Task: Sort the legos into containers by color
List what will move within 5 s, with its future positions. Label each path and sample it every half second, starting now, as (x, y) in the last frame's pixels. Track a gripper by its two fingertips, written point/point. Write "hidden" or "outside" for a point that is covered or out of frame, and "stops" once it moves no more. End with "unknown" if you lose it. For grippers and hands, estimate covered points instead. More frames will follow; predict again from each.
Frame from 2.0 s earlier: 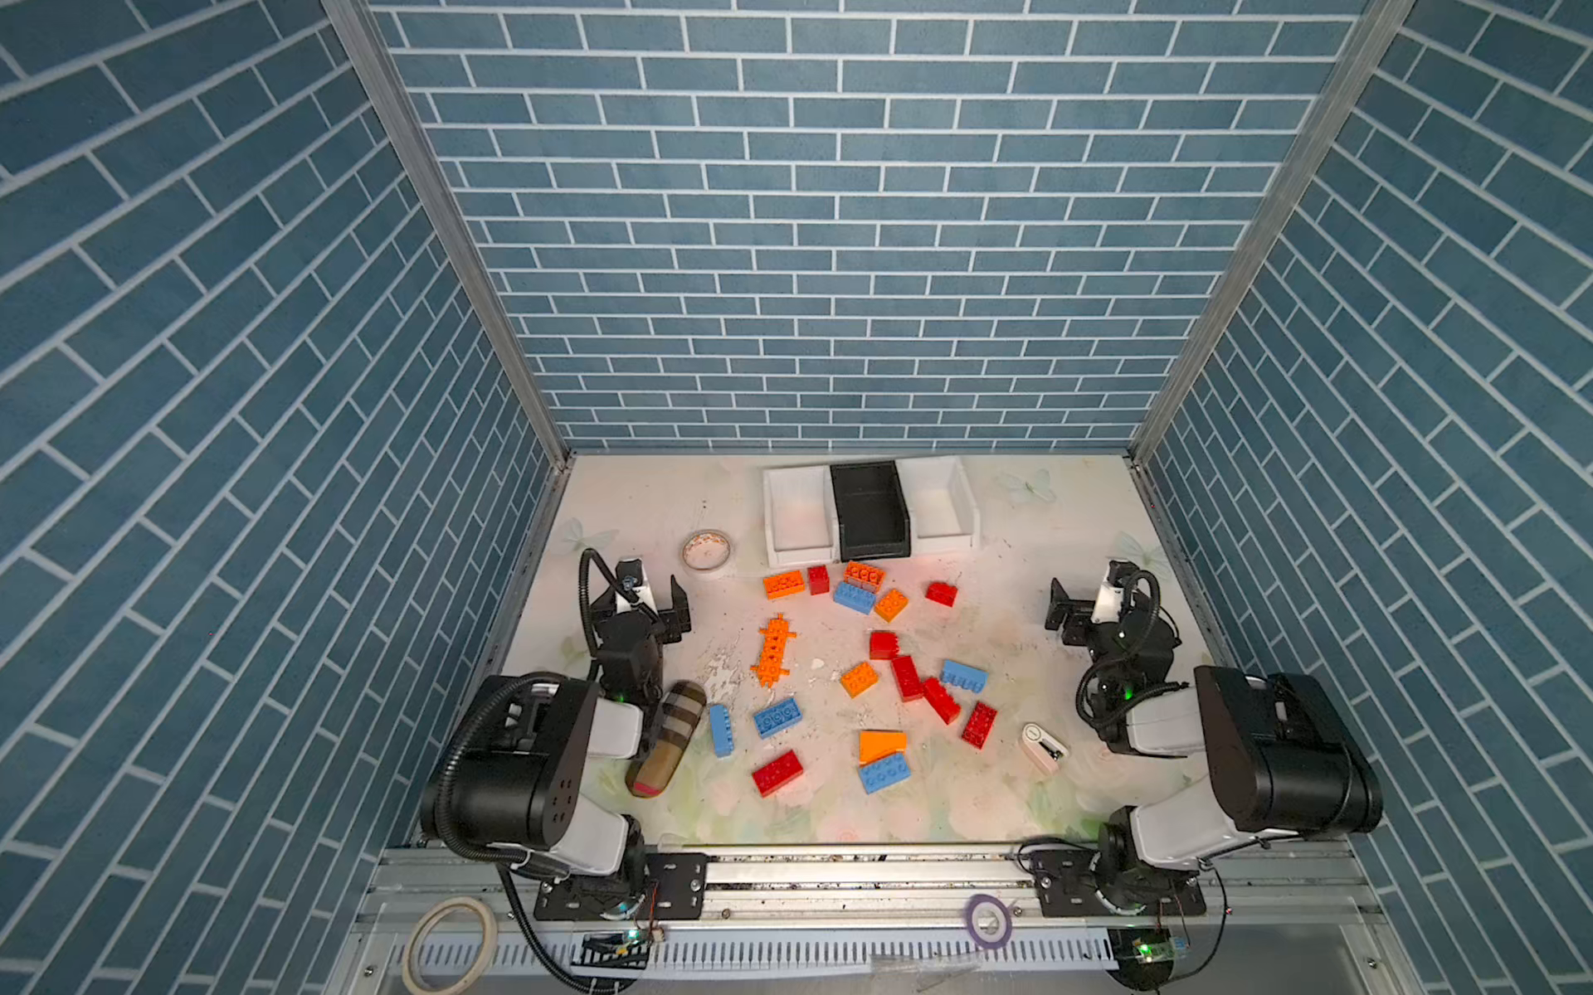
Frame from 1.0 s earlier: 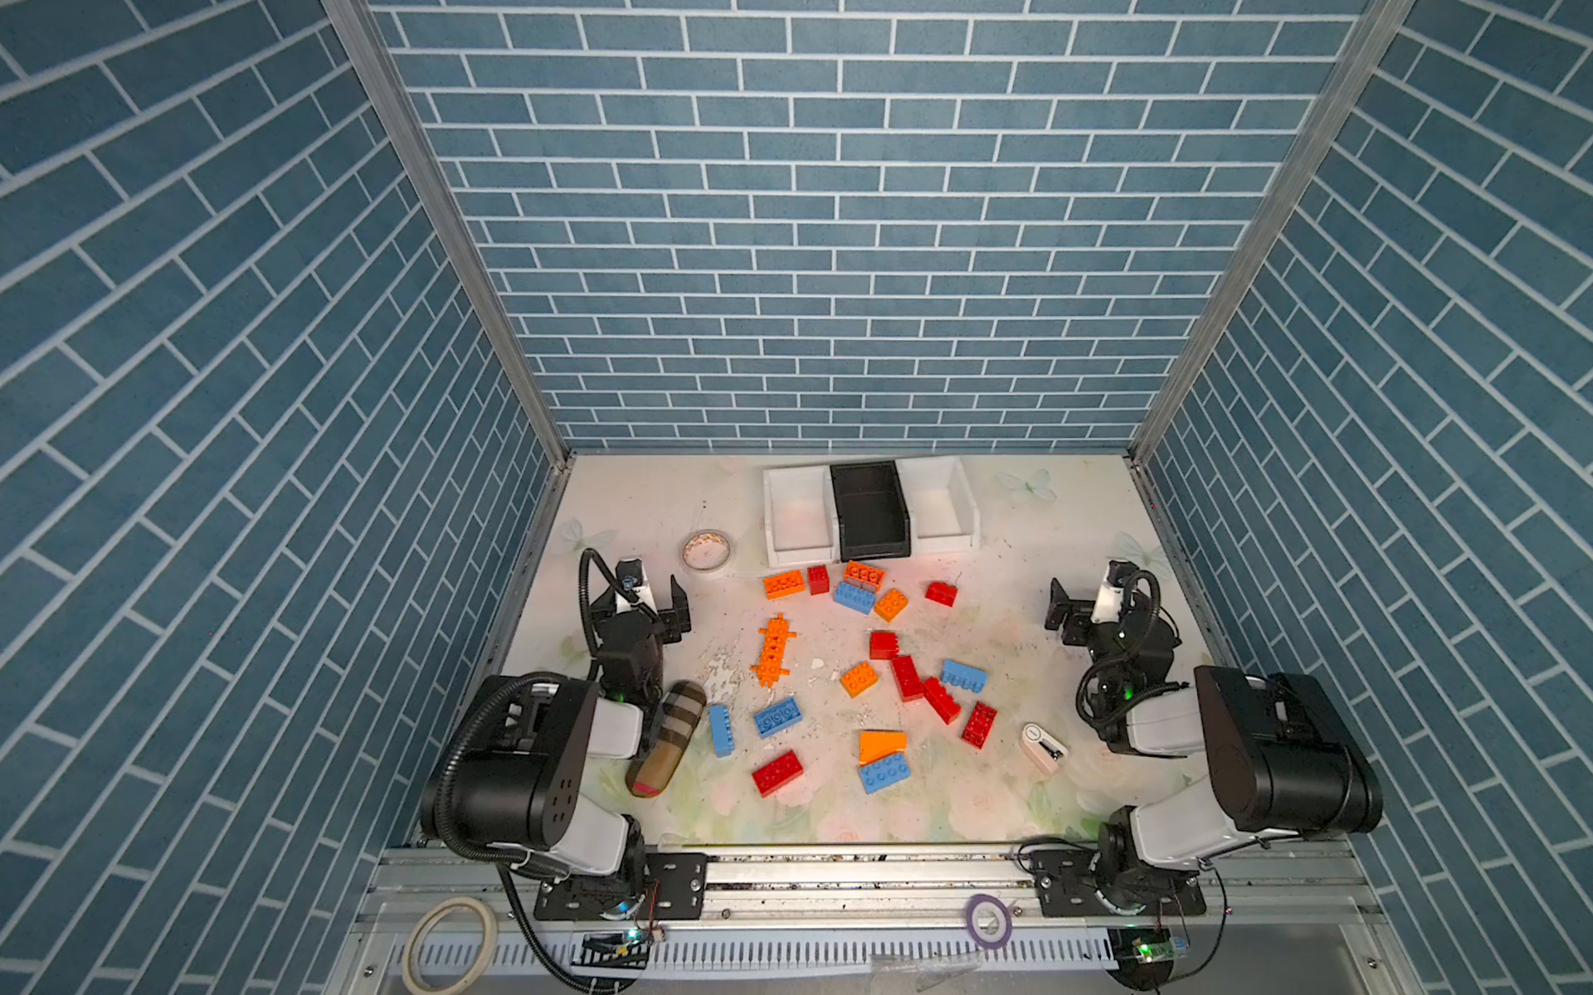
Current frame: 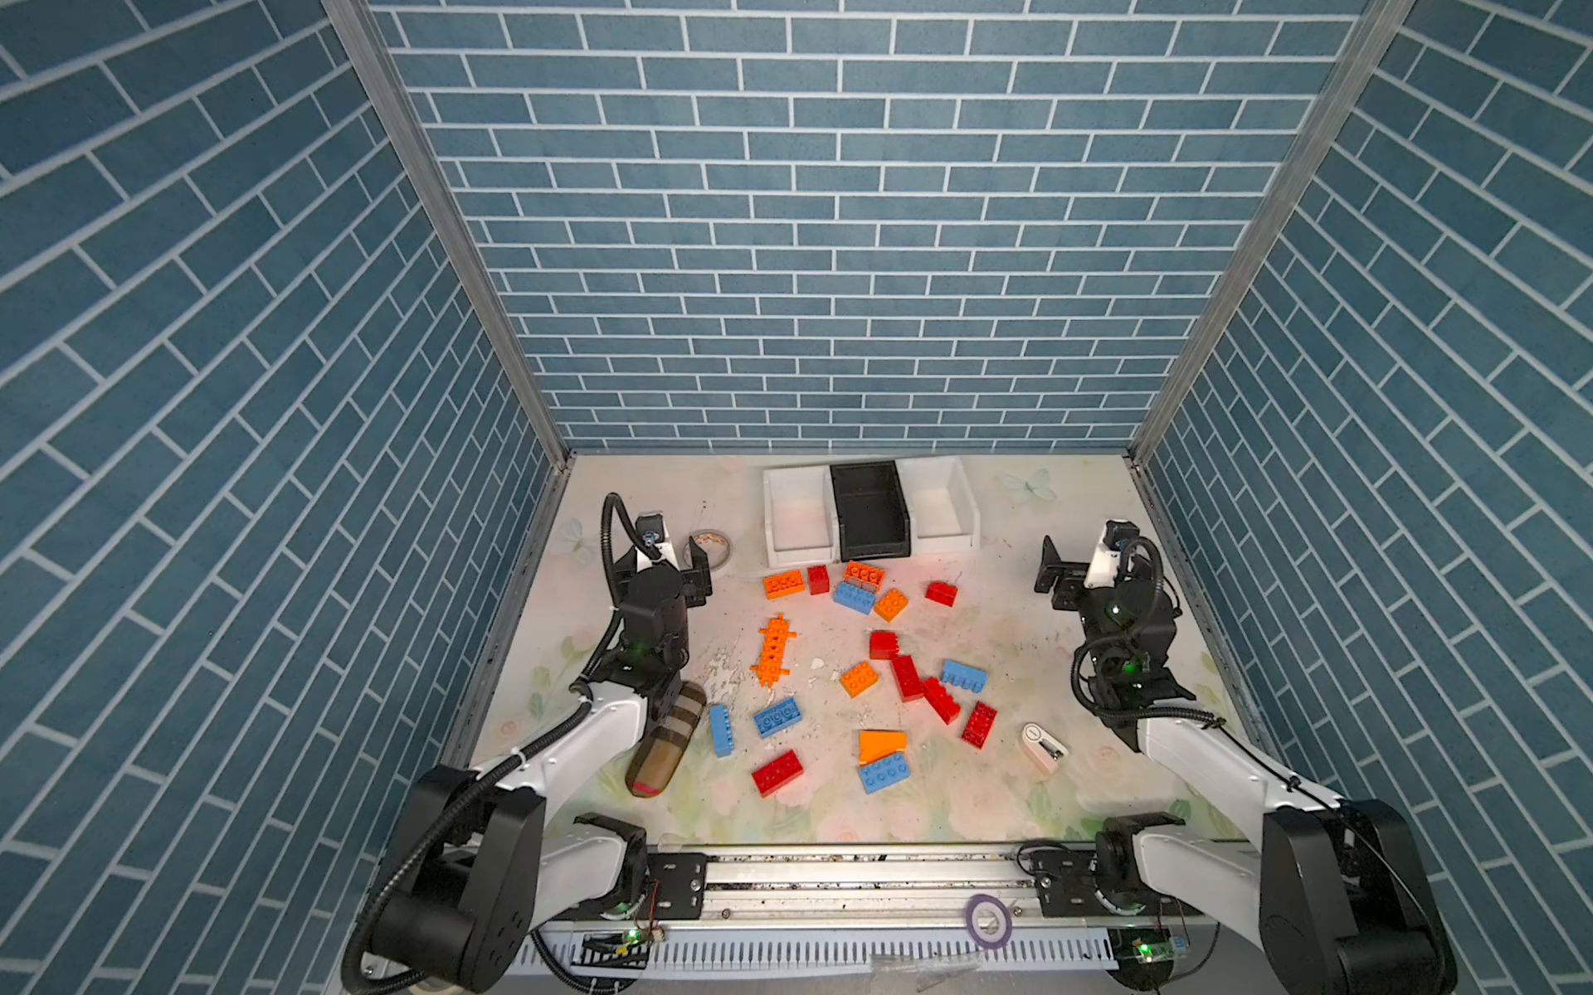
long orange lego chassis: (774, 649) (774, 649) (774, 649) (774, 650) (772, 652) (780, 631) (786, 584) (793, 531) (798, 521) stops
robot's left gripper: (639, 548)/(691, 541) (704, 580)/(746, 576) (753, 630)/(785, 633) (760, 643)/(788, 646) (764, 650)/(783, 652) (769, 639)/(787, 641) (788, 555)/(807, 556) (787, 524)/(804, 523) (795, 510)/(811, 509) stops
robot's right gripper: (1048, 540)/(1114, 545) (1004, 552)/(1057, 563) (974, 584)/(1015, 592) (975, 585)/(1016, 591) (962, 606)/(1006, 606) (941, 643)/(978, 636) (938, 687)/(964, 680) (932, 705)/(958, 695) stops

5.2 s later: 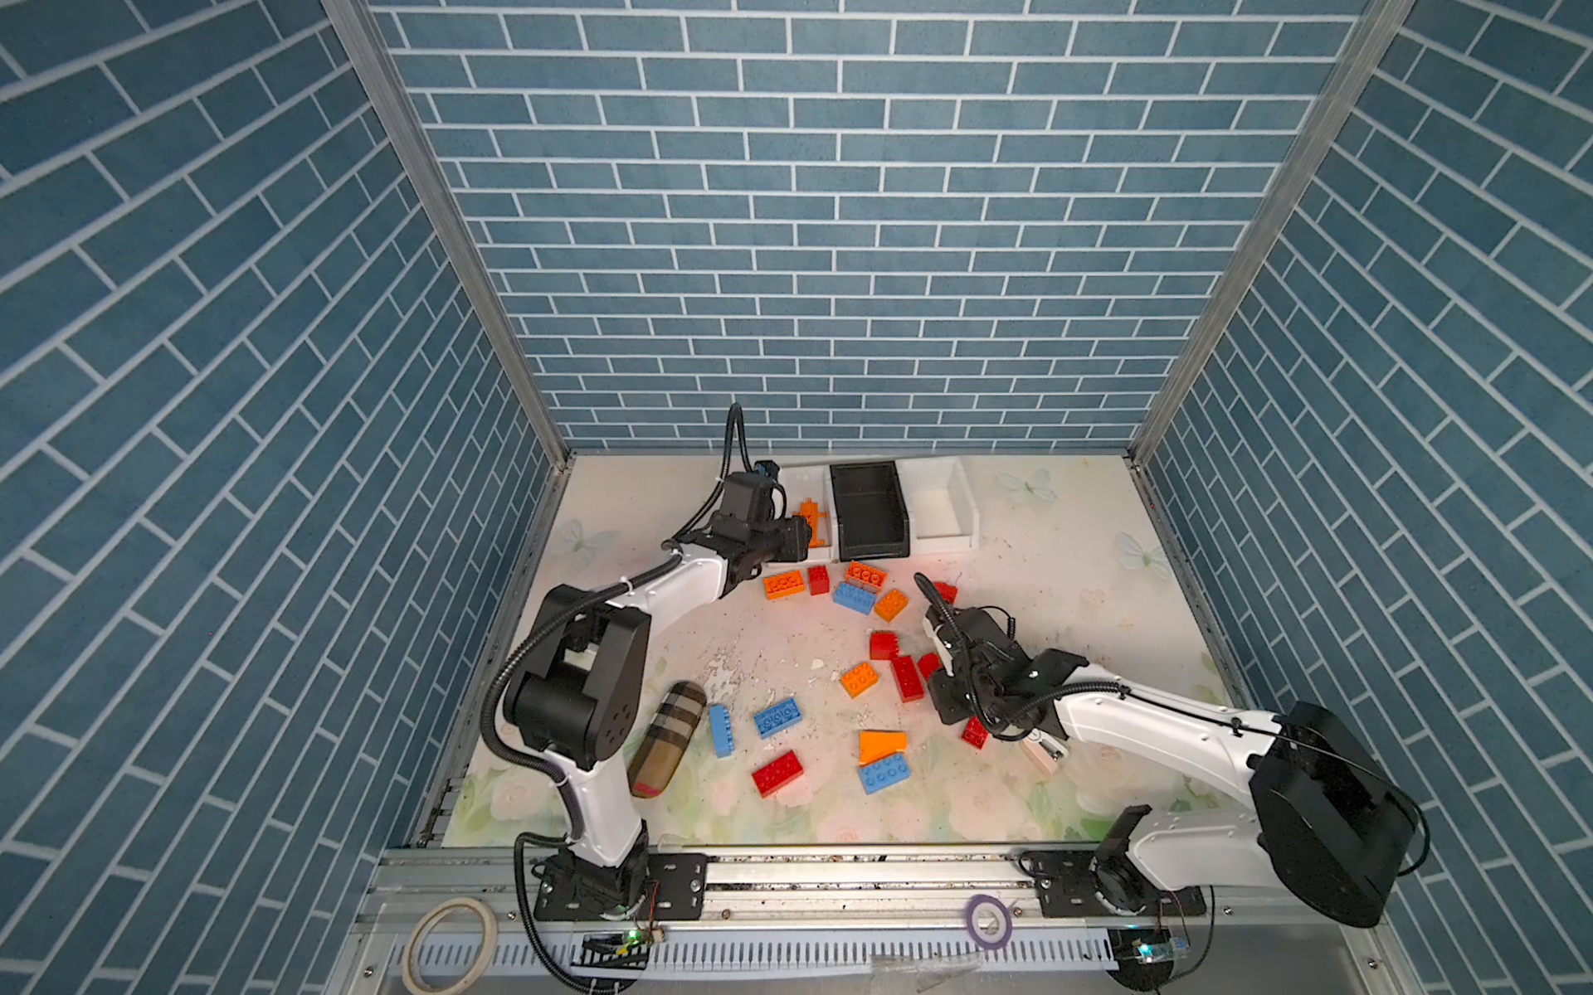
red lego brick: (936, 674) (930, 623) (912, 562) (891, 521) (884, 502) stops
blue lego brick: (777, 716) (777, 716) (777, 716) (777, 716) hidden hidden hidden (779, 719) (787, 697) (844, 609) (882, 553)
robot's left gripper: (781, 531)/(811, 531) (783, 581)/(815, 587) (758, 636)/(792, 642) (762, 688)/(798, 698) (759, 707)/(794, 721) (761, 705)/(796, 719) (765, 711)/(800, 725) (775, 713)/(797, 722) (793, 691)/(812, 698) (849, 607)/(867, 611) (903, 544)/(919, 547)
robot's right gripper: (932, 689)/(944, 684) (924, 634)/(936, 631) (903, 569)/(914, 569) (879, 529)/(889, 531) (874, 508)/(883, 512) (871, 508)/(890, 516) (871, 515)/(896, 524) (889, 521)/(921, 530) (926, 578)/(963, 581) (950, 634)/(991, 638) (964, 643)/(1010, 655)

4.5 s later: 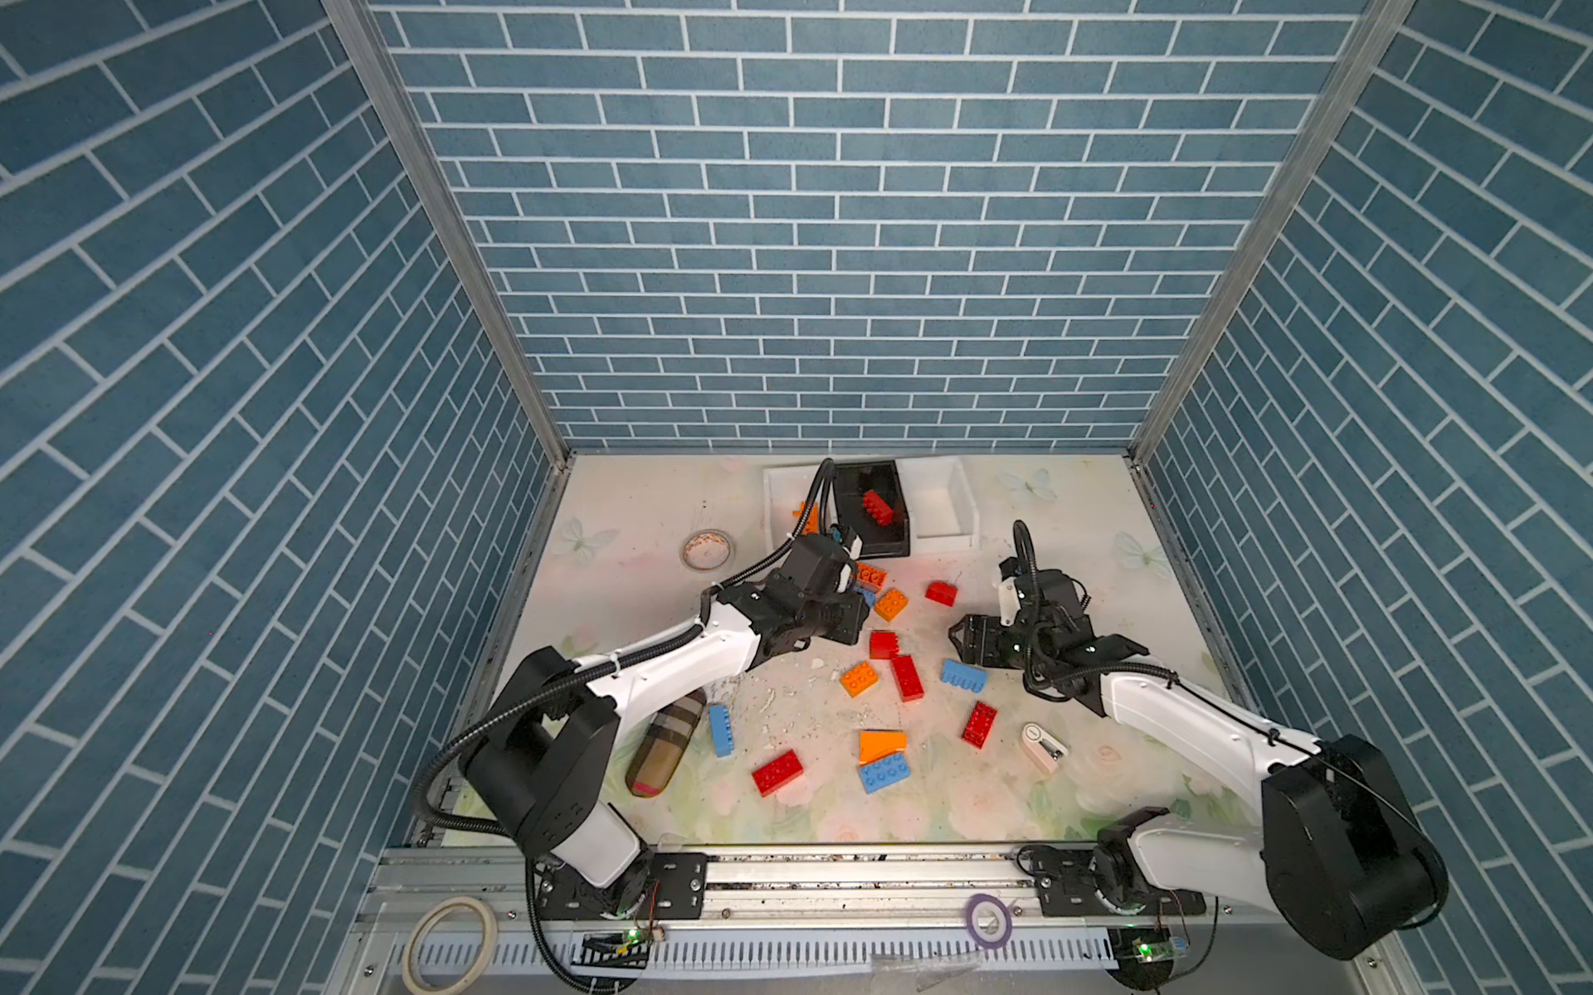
blue lego brick: (844, 609) (882, 553) (920, 498) (930, 493) (935, 508) (936, 525) (936, 525) (936, 525) (936, 525) (936, 525) hidden
red lego brick: (978, 724) (978, 724) (978, 724) (978, 724) (978, 724) hidden hidden hidden hidden (923, 545) (892, 509)
robot's left gripper: (849, 607)/(867, 611) (903, 544)/(919, 547) (921, 490)/(934, 489) (936, 481)/(948, 480) (932, 485)/(950, 483) (924, 489)/(944, 488) (899, 489)/(923, 490) (854, 524)/(880, 526) (794, 562)/(825, 563) (738, 616)/(773, 612) (702, 676)/(738, 666)
robot's right gripper: (950, 634)/(991, 638) (964, 643)/(1010, 655) (966, 665)/(1012, 677) (964, 695)/(1001, 704) (960, 723)/(1002, 736) (964, 722)/(1001, 735) (961, 721)/(987, 728) (966, 704)/(987, 709) (953, 630)/(971, 633) (918, 530)/(934, 531) (879, 504)/(893, 505)

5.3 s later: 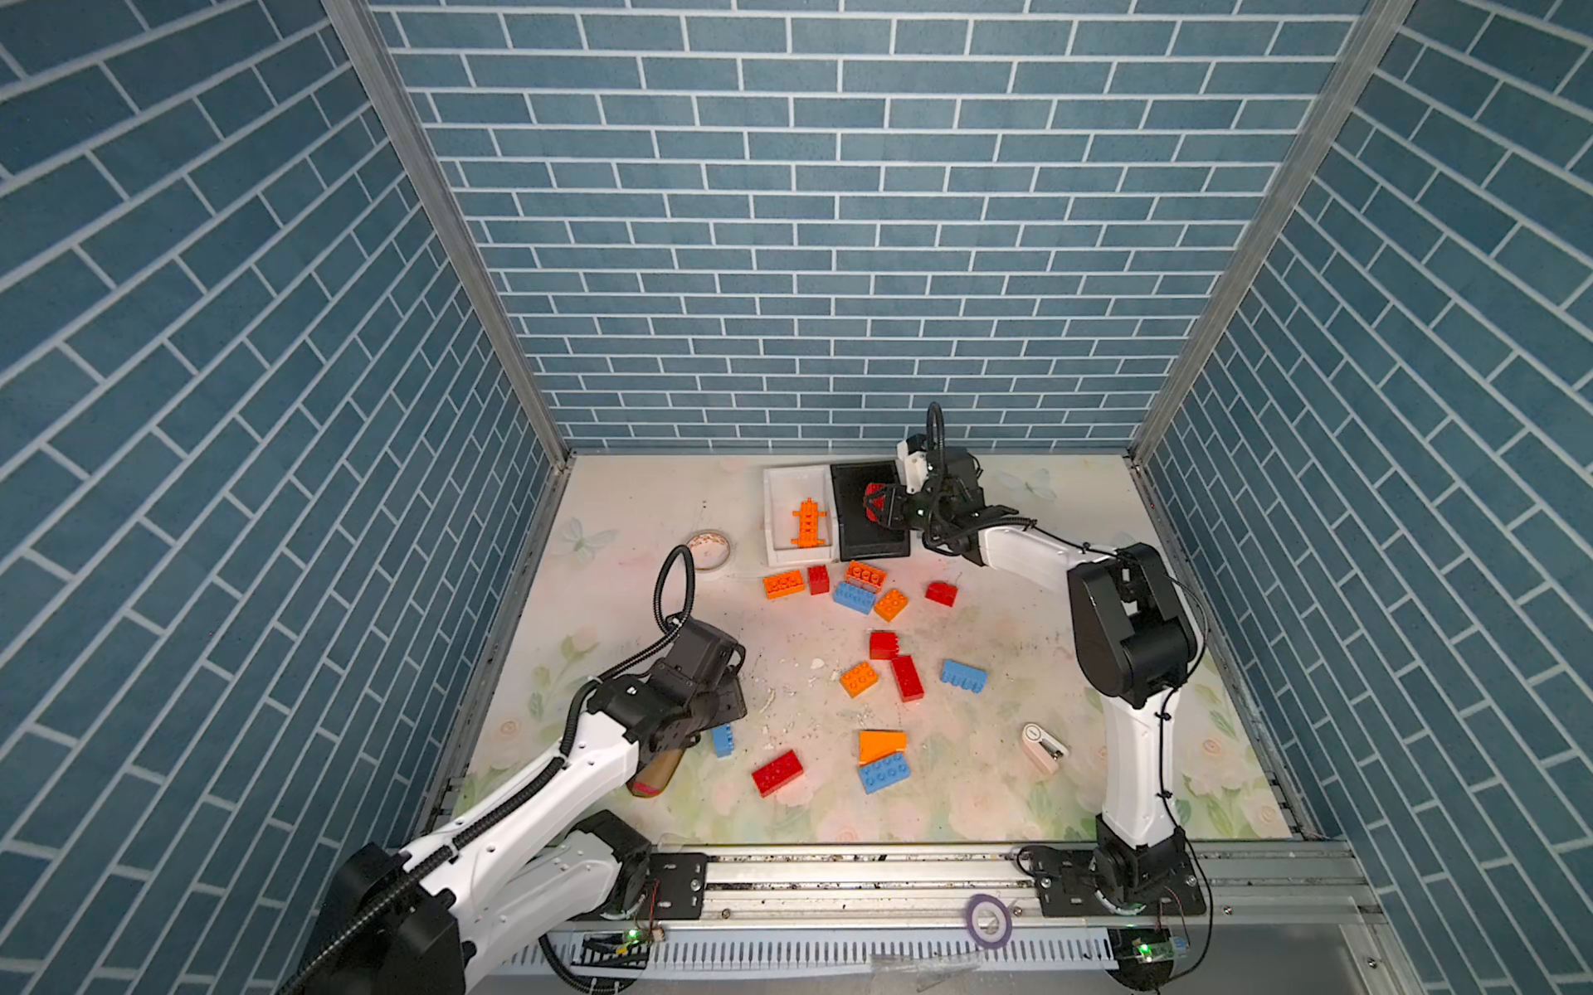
blue lego brick: (722, 729) hidden hidden hidden hidden hidden (846, 572) (899, 535) (918, 501) (928, 481) (926, 475)
robot's left gripper: (702, 703)/(738, 692) (707, 741)/(739, 730) (707, 741)/(734, 732) (714, 737)/(729, 733) (732, 713)/(747, 711) (778, 644)/(792, 644) (842, 578)/(856, 579) (895, 540)/(908, 542) (917, 509)/(928, 511) (927, 480)/(937, 481) (926, 475)/(935, 474)
robot's right gripper: (868, 499)/(881, 500) (864, 507)/(881, 509) (859, 513)/(885, 515) (869, 507)/(895, 509) (886, 529)/(912, 529) (909, 572)/(935, 568) (918, 618)/(951, 609) (925, 676)/(964, 664) (907, 742)/(949, 721) (897, 792)/(936, 761) (881, 810)/(929, 772)

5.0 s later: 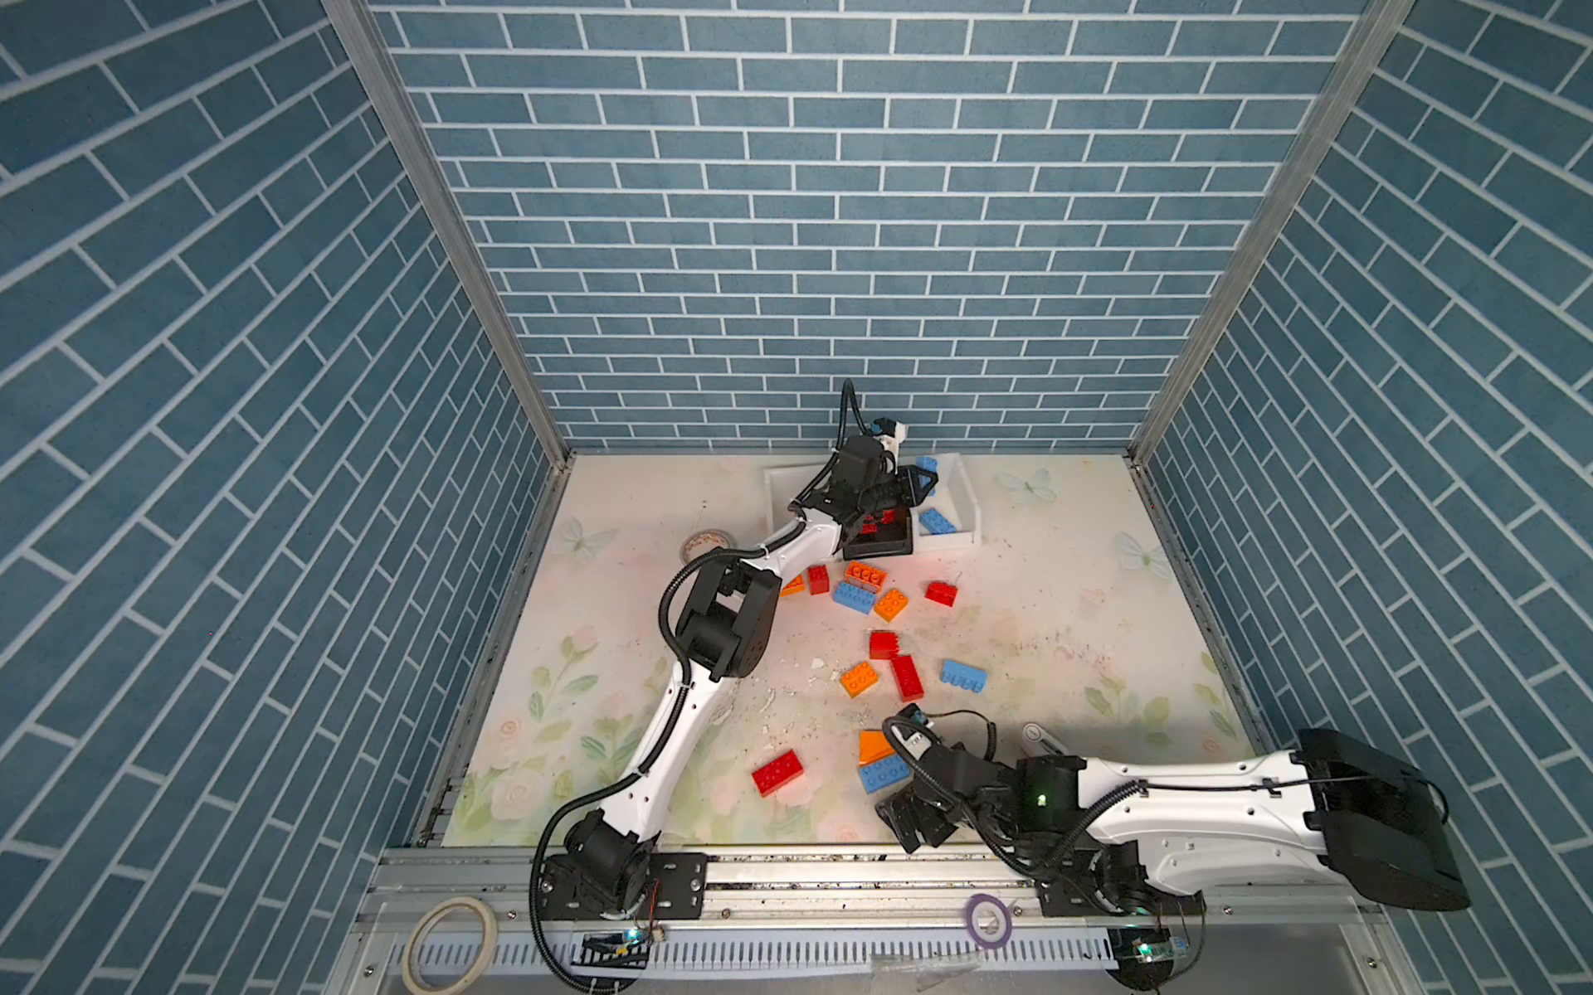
blue lego brick: (926, 475) (953, 517) stops
blue lego brick: (884, 774) (884, 774) hidden hidden hidden (945, 668) (966, 574) (973, 500) (964, 476) (956, 473) (948, 490)
robot's left gripper: (927, 476)/(936, 475) (922, 478)/(943, 475) (911, 483)/(934, 482) (890, 486)/(916, 487) (861, 509)/(887, 512) (826, 536)/(854, 541) (790, 570)/(821, 577) (776, 633)/(809, 643) (779, 695)/(815, 708) (772, 746)/(811, 760) (764, 766)/(804, 783)
robot's right gripper: (879, 810)/(927, 772) (865, 806)/(915, 768) (865, 797)/(911, 767) (857, 788)/(899, 762) (887, 755)/(927, 740) (929, 667)/(966, 666) (949, 573)/(980, 581) (957, 494)/(982, 510) (942, 475)/(964, 492) stops

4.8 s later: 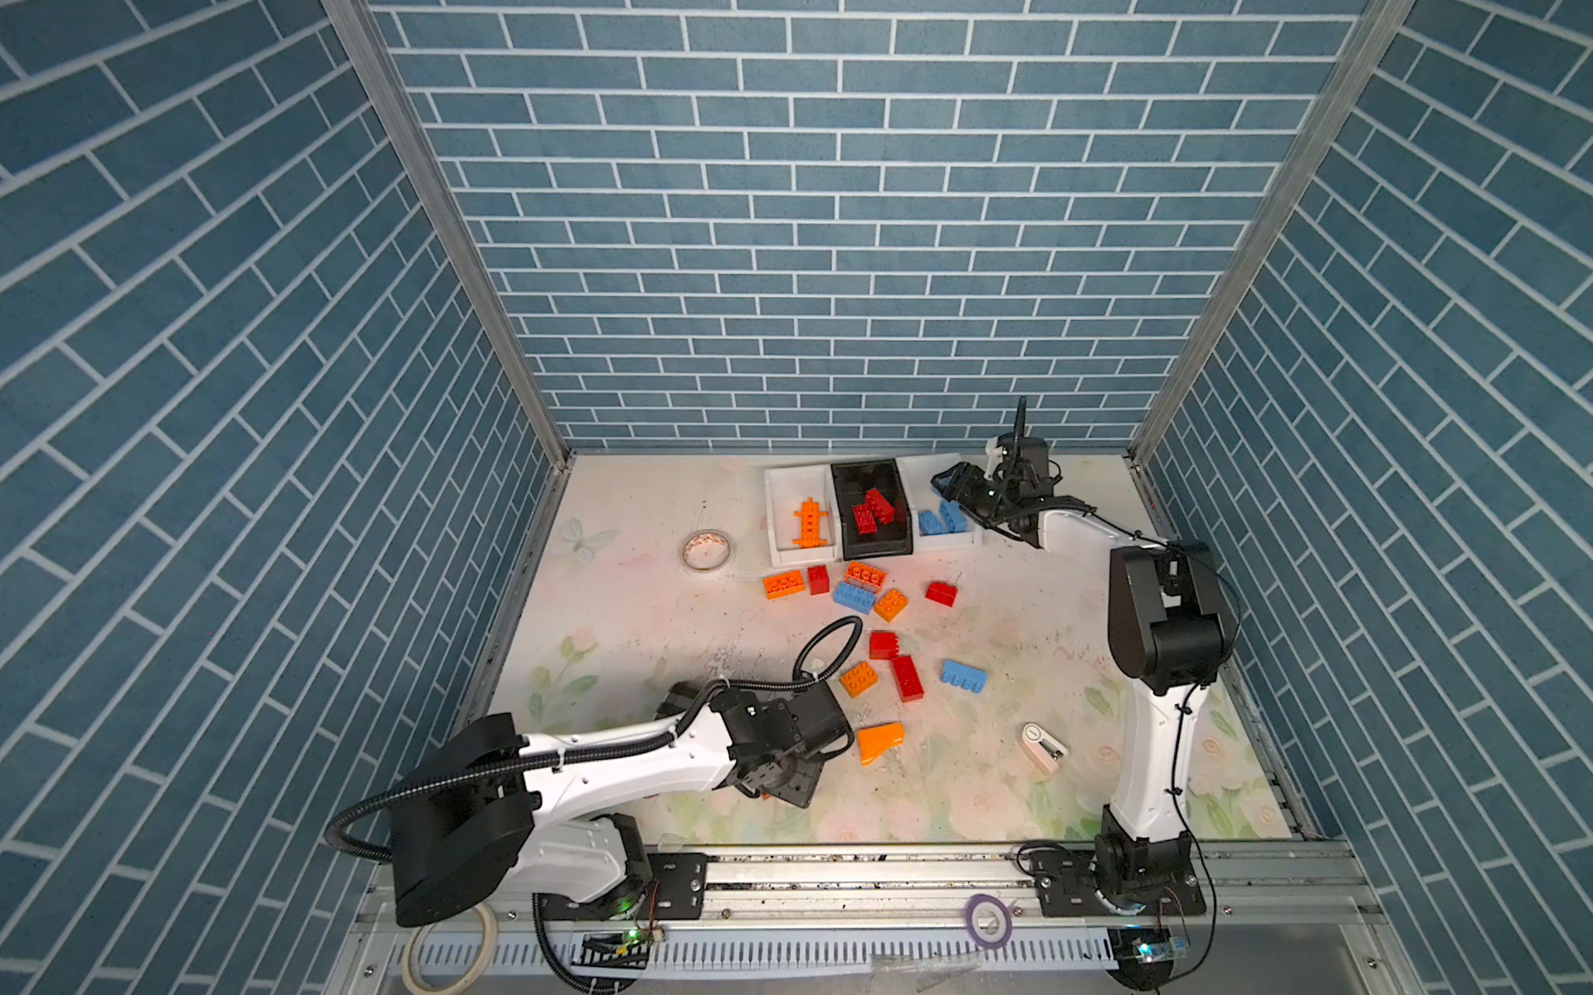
blue lego brick: (953, 480) (941, 505) (941, 518) stops
red lego brick: hidden hidden hidden hidden (816, 662) (849, 605) (869, 543) (865, 501) (858, 485) (857, 494) (855, 502)
robot's left gripper: (767, 765)/(807, 782) (758, 770)/(796, 785) (769, 775)/(791, 783) (776, 751)/(797, 756) (805, 678)/(824, 680) (850, 603)/(867, 604) (872, 547)/(888, 548) (862, 490)/(876, 488) (857, 483)/(870, 480) (852, 482)/(871, 477) (840, 474)/(866, 469)
robot's right gripper: (933, 480)/(956, 497) (932, 480)/(957, 499) (930, 480)/(956, 500) (929, 487)/(958, 504) (925, 519)/(959, 524) (929, 597)/(966, 592) (938, 637)/(976, 630) (930, 652)/(967, 643) (922, 670)/(959, 659) (909, 687)/(945, 673) (888, 688)/(925, 672)

